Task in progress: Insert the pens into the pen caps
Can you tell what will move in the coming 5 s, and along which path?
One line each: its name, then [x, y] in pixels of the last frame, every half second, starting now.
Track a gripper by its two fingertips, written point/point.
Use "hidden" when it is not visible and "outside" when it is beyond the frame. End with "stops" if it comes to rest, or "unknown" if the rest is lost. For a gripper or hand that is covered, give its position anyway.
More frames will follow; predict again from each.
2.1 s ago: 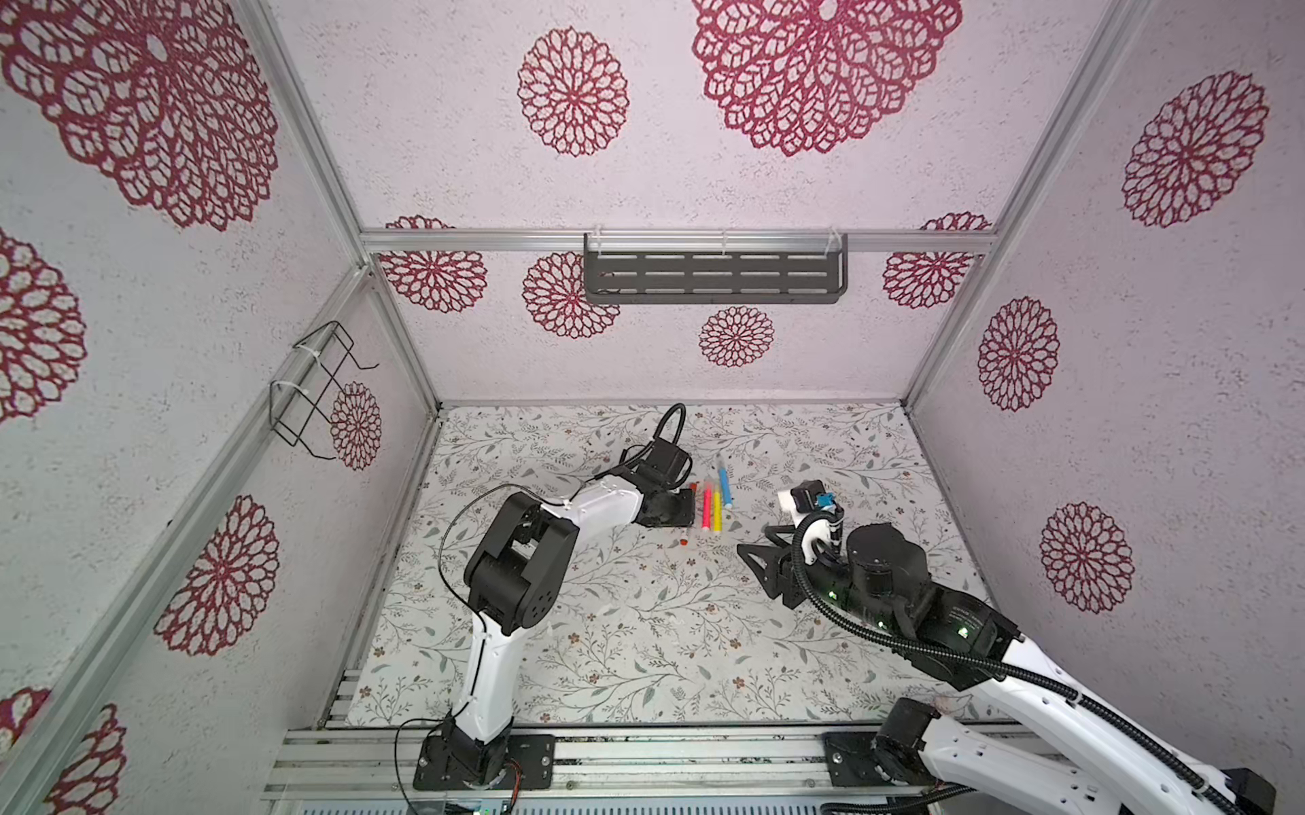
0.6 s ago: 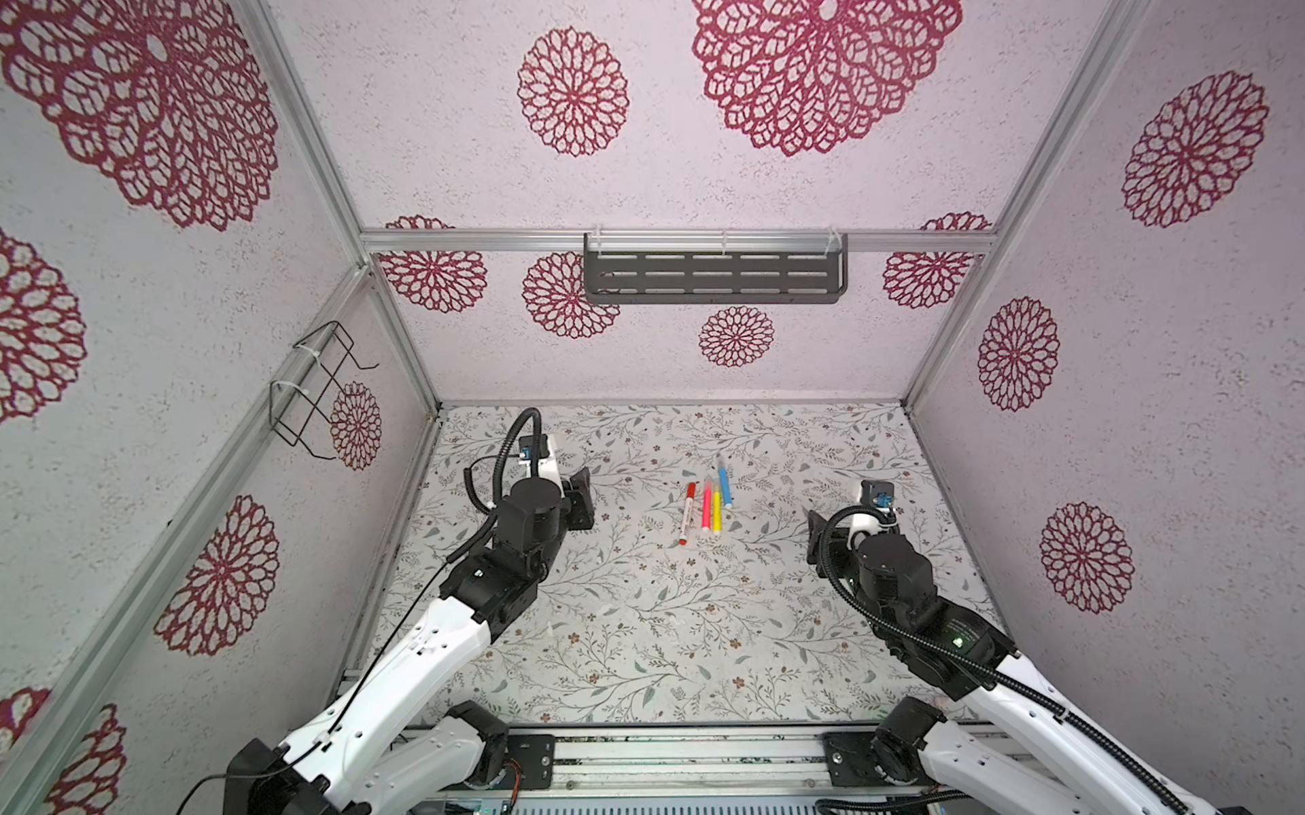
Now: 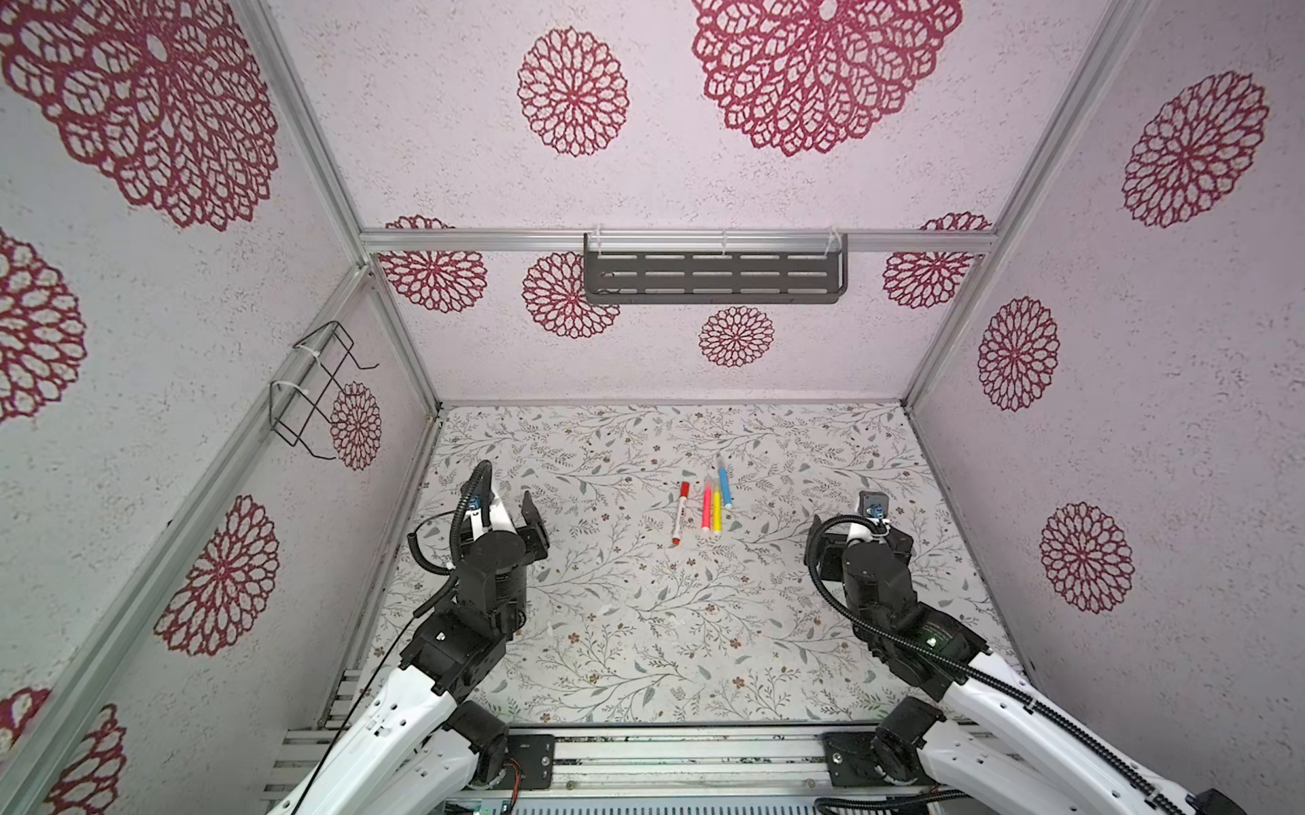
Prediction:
robot's left gripper: [488, 505]/[528, 495] [438, 541]/[499, 515] [427, 559]/[487, 532] [438, 576]/[496, 553] [442, 576]/[500, 553] [426, 579]/[483, 548] [417, 575]/[473, 542] [412, 568]/[467, 535] [425, 559]/[479, 532] [438, 535]/[493, 513] [450, 522]/[504, 507]
robot's right gripper: [817, 519]/[879, 524] [840, 536]/[902, 547] [849, 555]/[911, 567] [848, 562]/[910, 573] [841, 555]/[902, 564] [875, 535]/[934, 557] [880, 521]/[937, 546] [875, 522]/[932, 545] [868, 531]/[925, 549] [841, 533]/[896, 539] [839, 533]/[895, 538]

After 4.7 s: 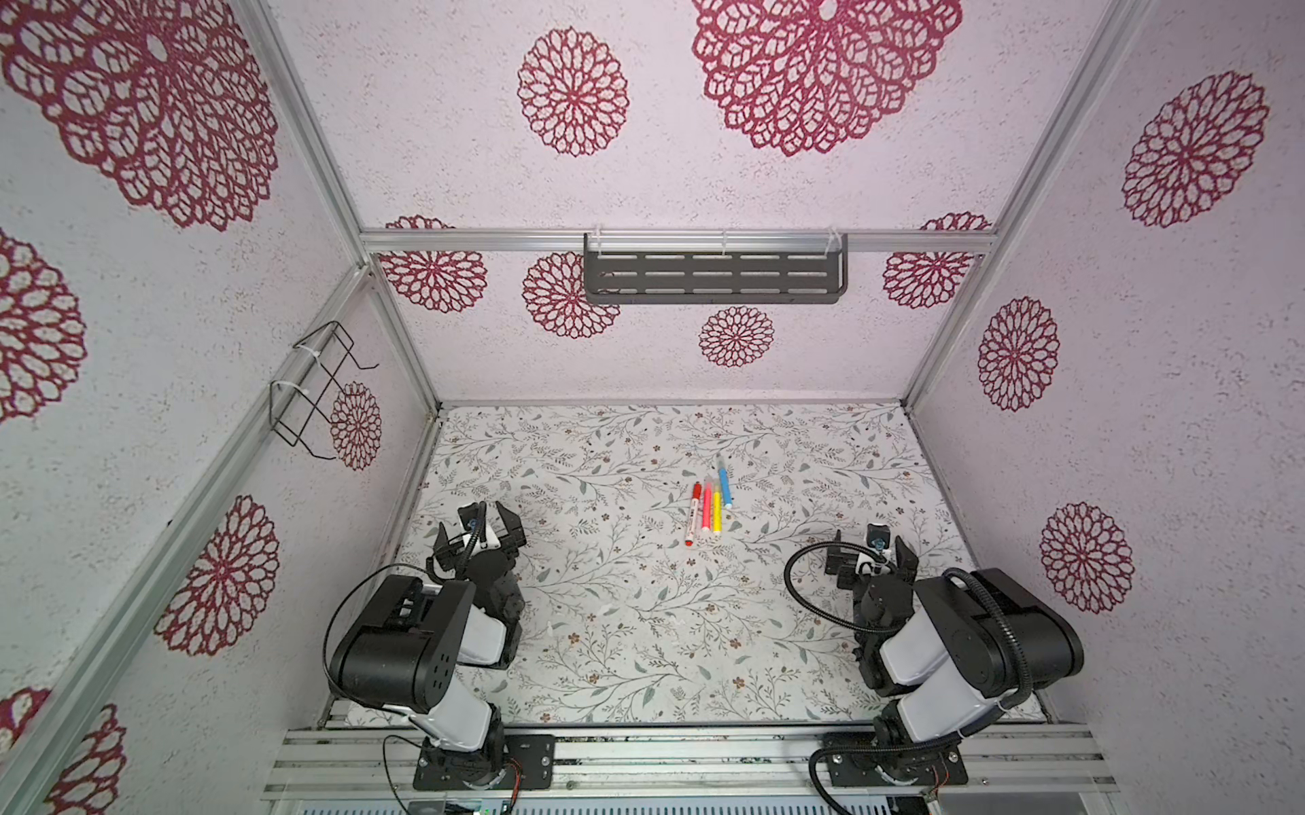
robot's left gripper: [443, 525]/[496, 506] [455, 519]/[509, 506] [440, 496]/[491, 483] stops
robot's right gripper: [840, 533]/[895, 538] [842, 522]/[897, 528] [854, 513]/[907, 524] stops

